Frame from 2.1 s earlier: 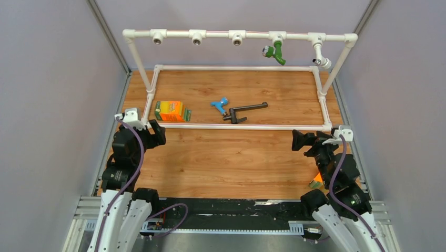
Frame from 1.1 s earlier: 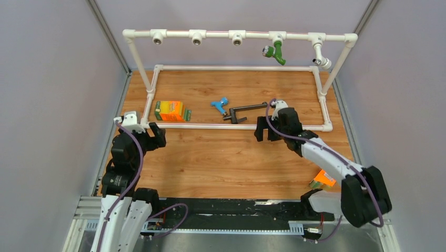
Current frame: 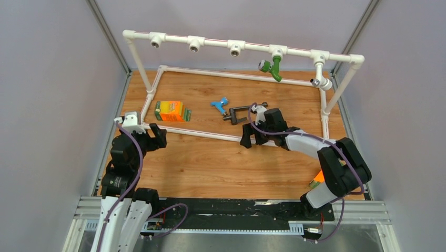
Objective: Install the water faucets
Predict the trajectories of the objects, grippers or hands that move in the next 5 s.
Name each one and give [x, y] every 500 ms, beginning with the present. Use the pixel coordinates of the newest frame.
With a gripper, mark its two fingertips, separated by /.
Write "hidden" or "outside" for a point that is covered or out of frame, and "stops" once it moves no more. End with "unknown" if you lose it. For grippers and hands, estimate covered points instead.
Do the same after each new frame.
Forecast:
white PVC pipe frame: [242, 90] [245, 99] stops
dark metal long-spout faucet: [242, 112] [242, 112] [242, 112] [242, 112] [243, 116] [244, 128] [238, 132] [231, 134] [228, 136] [224, 135] [209, 124]
orange and green box: [324, 180] [324, 184] [328, 182] [334, 179] [336, 178] [336, 178] [330, 179] [327, 180] [327, 180] hidden [330, 179]
robot's left gripper: [147, 132]/[165, 129] [148, 132]/[166, 130] [149, 132]/[167, 130] [150, 132]/[168, 130] [160, 131]/[176, 131] [187, 135]/[198, 134] [204, 141]/[213, 137] [211, 146]/[219, 140] [217, 142]/[221, 138] [214, 139]/[215, 139] [198, 127]/[201, 128]
robot's right gripper: [240, 143]/[255, 137] [238, 147]/[253, 144] [238, 129]/[248, 133] [240, 118]/[244, 124] [243, 117]/[243, 117] [247, 130]/[247, 131] [237, 136]/[237, 136] [231, 141]/[231, 141] [230, 140]/[230, 140] [230, 144]/[230, 145] [227, 143]/[230, 145]

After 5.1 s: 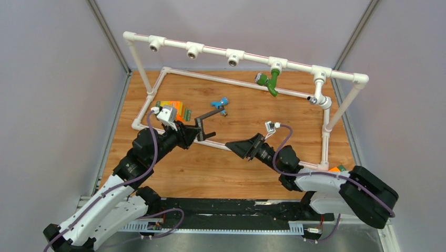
dark metal long-spout faucet: [207, 123] [203, 135] [210, 138] [214, 140] [217, 142] [220, 144] [221, 144] [222, 138] [226, 131] stops
robot's left gripper: [197, 126]/[199, 128] [192, 136]/[194, 139] [201, 140]/[202, 144] [200, 141]/[201, 145] [198, 140]/[199, 144] [202, 139]/[203, 144] [203, 141]/[204, 145] [182, 107]/[194, 118] [184, 118]/[196, 126] [209, 120]/[214, 130] [216, 123]/[216, 123]
robot's right gripper: [226, 142]/[229, 142] [222, 144]/[233, 123] [210, 151]/[211, 127] [207, 149]/[206, 134] [204, 145]/[204, 139] [203, 148]/[202, 138] [205, 148]/[204, 142] [209, 135]/[210, 130] [220, 117]/[222, 114] stops

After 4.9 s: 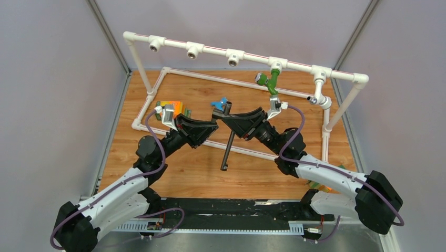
dark metal long-spout faucet: [224, 132] [221, 134] [219, 140] [220, 144] [222, 147] [223, 148] [223, 147] [222, 146] [220, 148] [216, 153] [214, 150]
robot's left gripper: [215, 122]/[217, 124] [211, 127]/[211, 127] [212, 133]/[212, 133] [214, 136]/[214, 136] [213, 135]/[214, 136] [209, 126]/[216, 137] [209, 126]/[217, 138] [214, 126]/[221, 136] [216, 130]/[222, 139] [227, 130]/[231, 137] [230, 131]/[232, 135]
robot's right gripper: [224, 117]/[225, 114] [223, 122]/[228, 115] [222, 121]/[227, 112] [221, 119]/[224, 115] [223, 117]/[225, 115] [227, 119]/[229, 118] [233, 116]/[235, 116] [235, 116]/[236, 116] [237, 117]/[238, 118] [229, 122]/[230, 122] [230, 120]/[231, 121]

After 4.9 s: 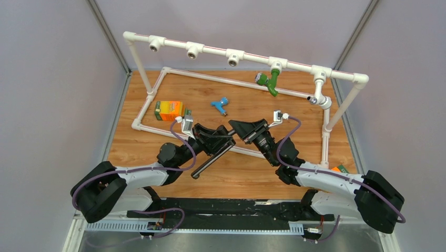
white PVC pipe frame: [245, 100] [245, 100] [245, 100] [245, 100] [245, 100] [251, 100] [263, 105] [261, 115] stops
dark metal long-spout faucet: [215, 150] [212, 150] [191, 145] [180, 147] [169, 149] [164, 149] [161, 149] [160, 152] [163, 150] [164, 150] [166, 133]
orange and green box: [334, 178] [334, 178] [330, 179] [332, 179] [334, 178] [338, 179] [340, 184] [340, 193] [334, 191] stops
robot's left gripper: [230, 132]/[232, 135] [226, 131]/[228, 134] [201, 126]/[205, 127] [175, 129]/[179, 127] [167, 131]/[171, 129] [164, 131]/[169, 129] [161, 130]/[166, 128] [157, 130]/[163, 129] [161, 130]/[166, 128] [165, 131]/[169, 129] [166, 115]/[171, 113]
robot's right gripper: [230, 120]/[231, 121] [228, 120]/[230, 121] [225, 117]/[241, 111] [211, 147]/[223, 132] [209, 149]/[214, 139] [218, 146]/[220, 142] [230, 152]/[231, 148] [226, 164]/[228, 159] [217, 164]/[226, 144] [205, 143]/[214, 119] [226, 83]/[241, 59]

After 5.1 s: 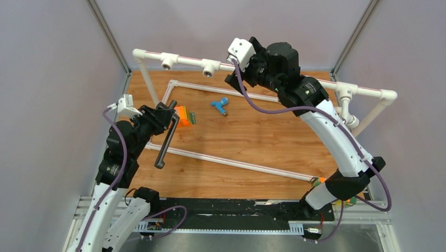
dark metal long-spout faucet: [166, 131] [164, 107] [164, 101] [162, 97] [162, 95] [161, 94] [162, 97] stops
robot's left gripper: [169, 111]/[173, 108] [164, 88]/[166, 85] [165, 83]/[165, 79] [161, 80]/[161, 76] [162, 79]/[163, 74] [162, 76]/[163, 72] [163, 80]/[162, 75] [162, 80]/[161, 76] [163, 80]/[162, 75] [168, 79]/[168, 75] [163, 79]/[163, 75]
robot's right gripper: [231, 77]/[245, 54] [226, 76]/[231, 60] stops

